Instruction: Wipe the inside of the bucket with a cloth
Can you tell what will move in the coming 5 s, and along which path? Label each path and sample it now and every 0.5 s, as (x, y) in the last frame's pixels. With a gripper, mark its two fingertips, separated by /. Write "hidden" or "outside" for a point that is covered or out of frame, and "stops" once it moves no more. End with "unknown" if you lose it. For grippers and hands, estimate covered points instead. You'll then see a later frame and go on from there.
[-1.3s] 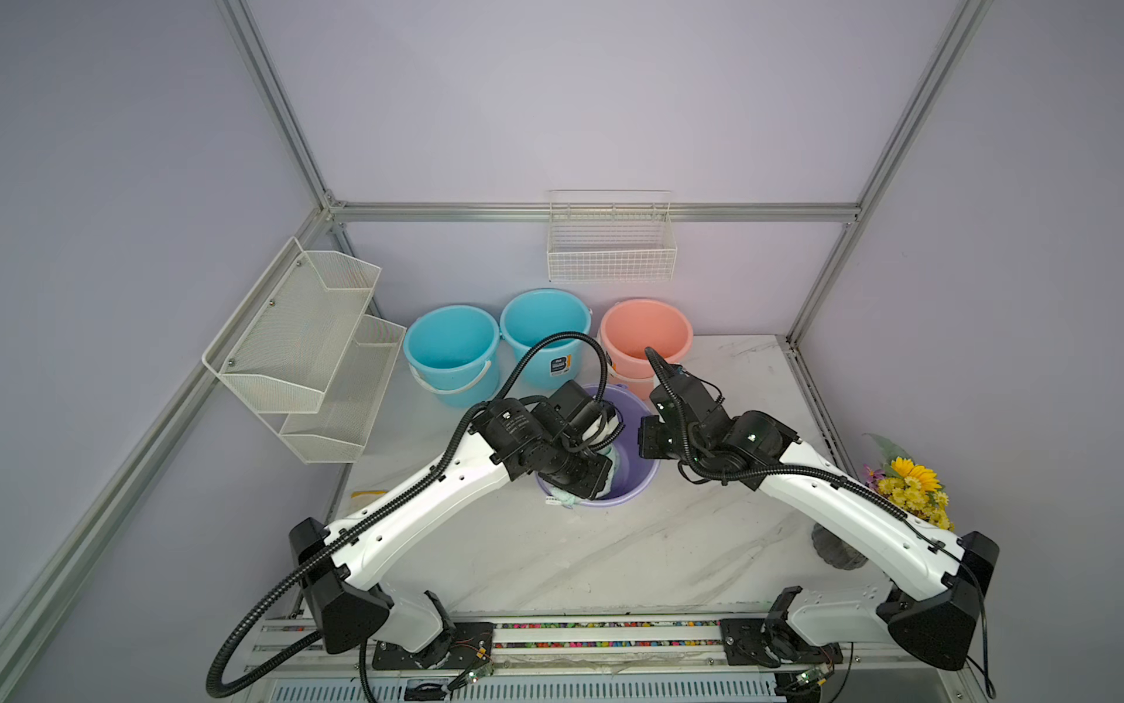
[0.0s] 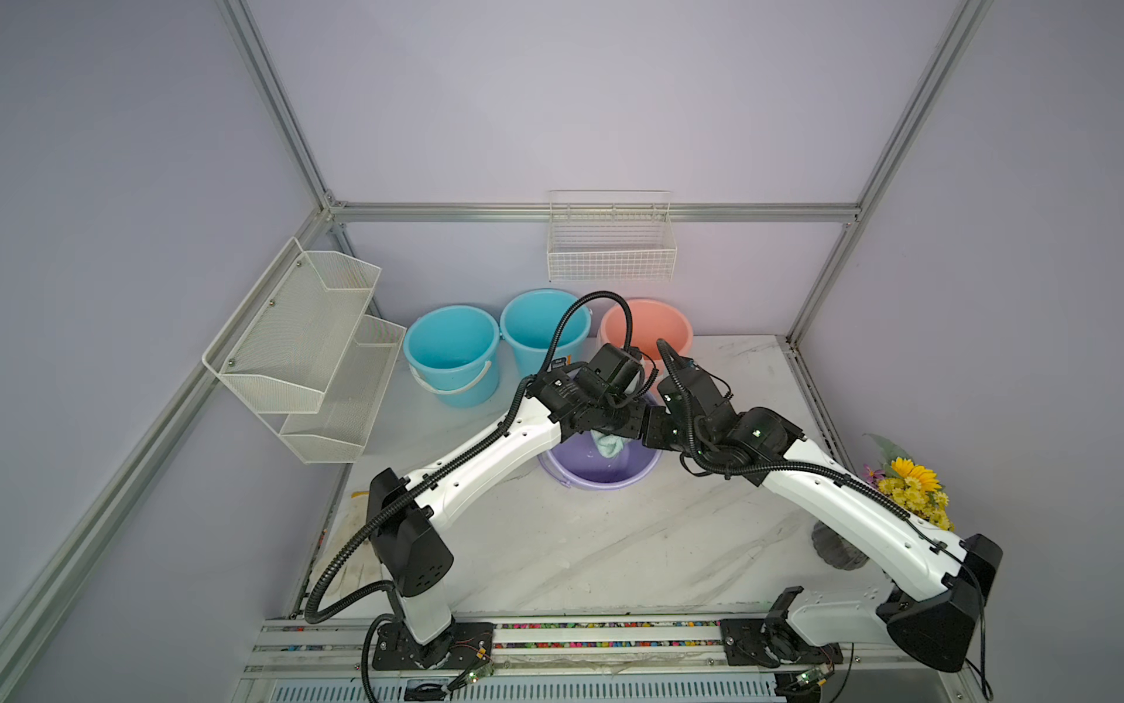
purple bucket: (599, 434) (602, 443) (602, 435) (605, 431) (598, 428) (592, 428) (597, 435) (600, 435) (601, 431) (655, 412) (709, 393)
mint green cloth: (609, 436) (623, 465) (596, 477) (555, 458) (563, 421) (587, 411) (609, 438) (600, 454) (569, 464) (557, 465) (544, 467)
robot's left gripper: (640, 422)/(643, 423) (654, 473)/(656, 473) (616, 493)/(619, 494) (562, 456)/(565, 457) (563, 414)/(566, 415) (606, 403)/(608, 403) (644, 424)/(646, 424) (637, 476)/(639, 477) (589, 467)/(592, 468) (559, 431)/(562, 432) (547, 456)/(549, 456)
robot's right gripper: (642, 424)/(648, 424) (651, 429)/(656, 430) (647, 425)/(652, 426) (649, 424)/(654, 424) (643, 421)/(648, 422) (633, 419)/(638, 420) (637, 422)/(643, 422) (642, 429)/(648, 429) (644, 419)/(649, 420) (697, 398)/(703, 400) (763, 392)/(769, 394)

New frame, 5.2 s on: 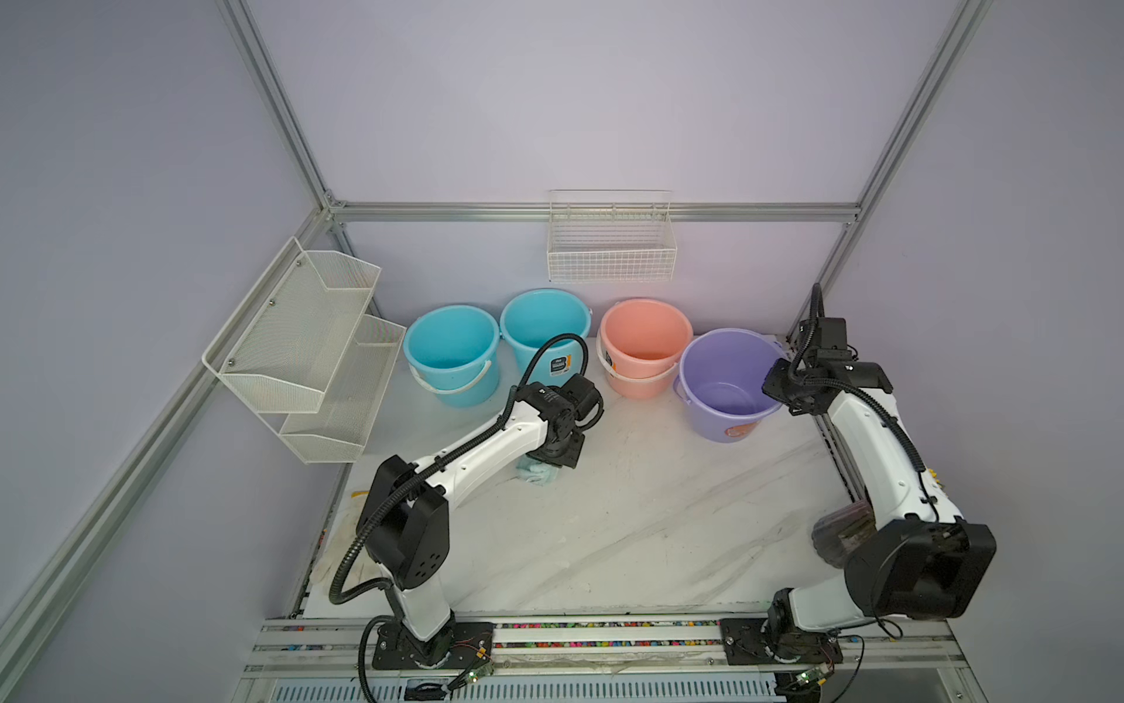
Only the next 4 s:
purple bucket: (731, 385) (739, 363) stops
mint green cloth: (539, 467) (559, 472) (565, 483) stops
robot's left gripper: (554, 456)/(558, 458) (560, 458)/(588, 466) (550, 454)/(593, 465) (549, 452)/(592, 463) (523, 438)/(568, 442) (459, 450)/(505, 446) (424, 457)/(468, 453) (426, 435)/(470, 431) (426, 436)/(469, 433)
robot's right gripper: (774, 387)/(779, 389) (778, 364)/(783, 367) (771, 358)/(776, 361) (775, 339)/(793, 351) (761, 335)/(787, 348) (714, 411)/(755, 423) (710, 425)/(750, 428) (701, 420)/(740, 418) (701, 425)/(739, 424)

